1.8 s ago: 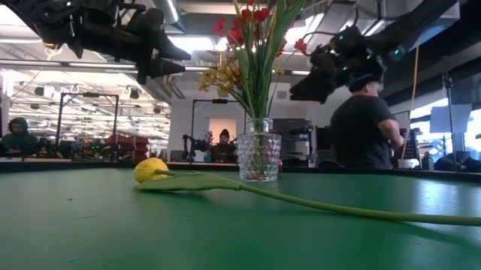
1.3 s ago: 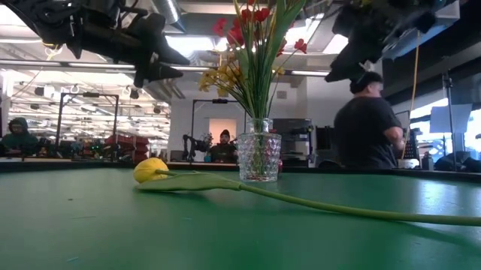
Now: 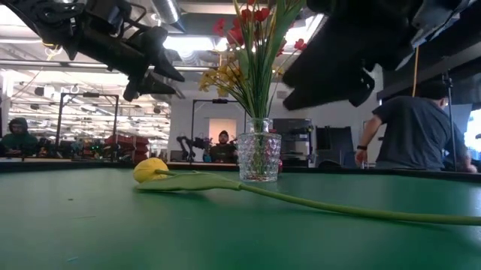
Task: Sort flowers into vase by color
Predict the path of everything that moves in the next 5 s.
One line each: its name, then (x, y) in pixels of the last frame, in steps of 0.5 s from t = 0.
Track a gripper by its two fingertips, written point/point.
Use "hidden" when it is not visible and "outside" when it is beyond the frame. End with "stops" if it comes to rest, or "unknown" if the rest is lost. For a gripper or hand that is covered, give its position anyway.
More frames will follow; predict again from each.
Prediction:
yellow tulip with green stem: (254, 191) (250, 188) (246, 186) (242, 183) (225, 58) hidden hidden hidden hidden (307, 26) (302, 26)
robot's left gripper: (176, 91)/(184, 80) (175, 94)/(184, 82) (176, 95)/(184, 83) (176, 95)/(184, 83) (175, 96)/(183, 84) (176, 96)/(184, 84) (179, 35)/(180, 18) outside outside outside outside
robot's right gripper: (286, 78)/(288, 101) (245, 143)/(257, 154) (245, 194)/(257, 193) (279, 198)/(279, 198) outside outside outside outside outside outside outside

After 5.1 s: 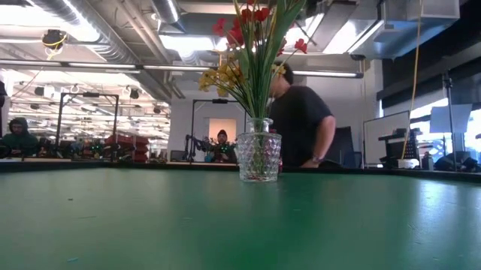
yellow tulip with green stem: (300, 26) (284, 27) (282, 28) (281, 28) (280, 29) (285, 27) (293, 23) (298, 22) (295, 27) (288, 39) (280, 58)
robot's left gripper: outside outside outside outside outside outside outside outside outside outside (219, 2)/outside
robot's right gripper: outside outside outside/(267, 10) outside/(266, 4) (266, 4)/(266, 5) outside outside (299, 42)/(299, 42) (302, 25)/(302, 25) (290, 34)/(290, 34) (278, 58)/(278, 58)

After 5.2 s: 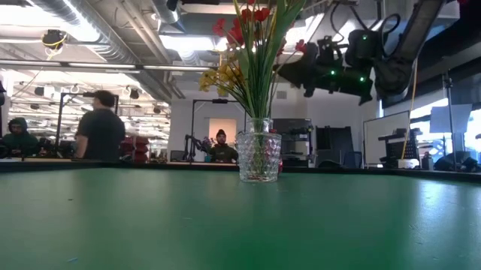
yellow tulip with green stem: (276, 66) (272, 83) (271, 92) stops
robot's left gripper: (219, 2)/outside (219, 2)/outside (216, 7)/outside (207, 6)/outside (183, 9)/(186, 5) (169, 18)/(169, 18) (157, 39)/(157, 39) (146, 65)/(146, 65) stops
robot's right gripper: (275, 69)/(275, 69) (269, 97)/(269, 97) (266, 101)/(268, 108) (279, 84)/(282, 96) (312, 65)/(315, 76) (349, 61)/(349, 67) (369, 62)/(369, 62) (368, 76)/(368, 76) (368, 82)/(368, 82) (367, 87)/(367, 87) (367, 87)/(367, 87)

